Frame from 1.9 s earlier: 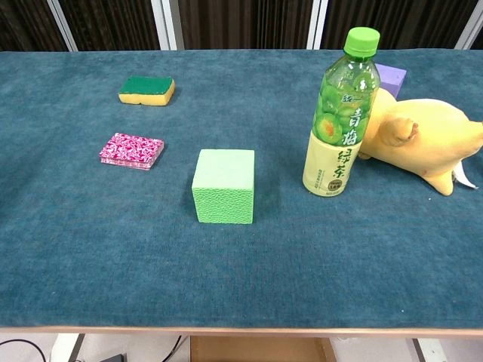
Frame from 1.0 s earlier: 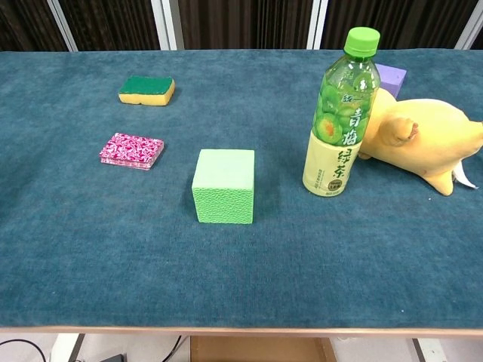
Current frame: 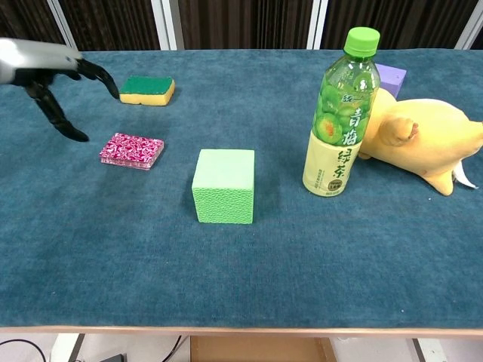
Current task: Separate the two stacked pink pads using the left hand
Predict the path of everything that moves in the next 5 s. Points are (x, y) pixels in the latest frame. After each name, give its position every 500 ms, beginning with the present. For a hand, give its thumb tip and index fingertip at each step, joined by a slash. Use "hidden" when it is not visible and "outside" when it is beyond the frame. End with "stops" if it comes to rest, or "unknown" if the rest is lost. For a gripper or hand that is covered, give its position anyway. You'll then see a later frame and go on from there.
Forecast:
pink patterned card stack: (132, 149) (132, 149) (132, 149) (131, 150) (130, 151) (132, 149) (131, 144) (129, 143) (156, 113) (195, 108) (203, 124)
left robot hand: (87, 140)/(118, 97) (109, 156)/(137, 119) (119, 164)/(143, 133) (122, 168)/(142, 139) (122, 168)/(141, 141) (124, 166)/(142, 140) (123, 160)/(142, 134) (121, 158)/(140, 132) (149, 127)/(166, 101) (191, 121)/(203, 98) (198, 137)/(211, 115)

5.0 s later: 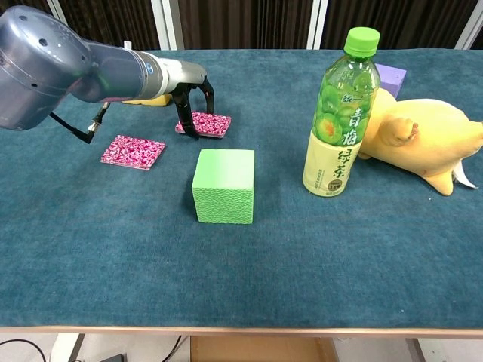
left robot hand: (198, 137)/(211, 115) (195, 142)/(207, 119) (192, 142)/(209, 111) (170, 130)/(191, 100) (124, 144)/(152, 110) (118, 163)/(144, 132) (125, 168)/(147, 139) (126, 169)/(147, 141) (126, 167)/(145, 141) stops

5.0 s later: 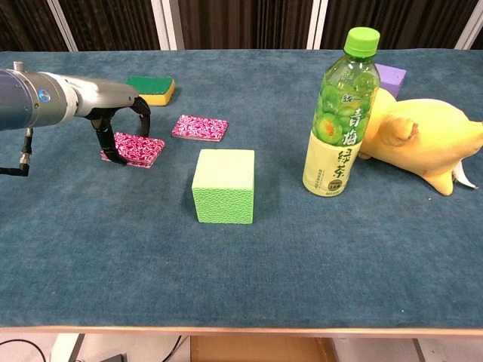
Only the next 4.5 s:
pink patterned card stack: (133, 148) (132, 143) (130, 143) (117, 153) (100, 171) (116, 184) (132, 183) (138, 188) stops
left robot hand: (126, 163)/(144, 138) (125, 158)/(143, 134) (123, 159)/(142, 134) (107, 170)/(131, 141) (90, 189)/(115, 157) (105, 202)/(130, 171) (122, 201)/(145, 169) (124, 206)/(152, 171) (109, 168)/(145, 118) (43, 108)/(90, 23)

